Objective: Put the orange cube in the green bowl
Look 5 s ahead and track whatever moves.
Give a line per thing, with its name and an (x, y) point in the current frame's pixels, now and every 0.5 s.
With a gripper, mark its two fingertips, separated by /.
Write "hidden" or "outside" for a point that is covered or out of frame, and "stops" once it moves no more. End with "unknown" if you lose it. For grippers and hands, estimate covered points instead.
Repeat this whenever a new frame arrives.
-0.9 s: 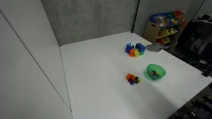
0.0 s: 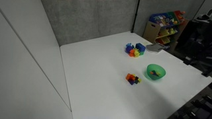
red-orange cube: (132, 77) (132, 77) (132, 77) (132, 77) (132, 77) (132, 77) (132, 77) (131, 76) (132, 73) (137, 71) (144, 72)
orange cube: (129, 75) (129, 75) (129, 75) (129, 75) (129, 75) (129, 75) (129, 75) (128, 75) (125, 72) (123, 70) (123, 70)
gripper: (200, 60)/(187, 64) (181, 60)/(169, 63) (164, 60)/(154, 64) (150, 64)/(142, 68) (142, 69)/(135, 74) (138, 72)/(131, 77) (137, 74)/(130, 78) (134, 76)/(131, 77) (133, 73)/(131, 74) (139, 65)/(136, 67) (153, 61)/(151, 62)

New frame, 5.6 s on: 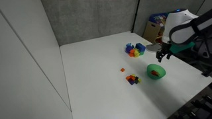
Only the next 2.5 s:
gripper: (167, 59)/(160, 62) (172, 48)/(161, 51) (179, 39)/(167, 41) (194, 33)/(183, 35) (196, 32)/(187, 35) (196, 32)/(187, 35)

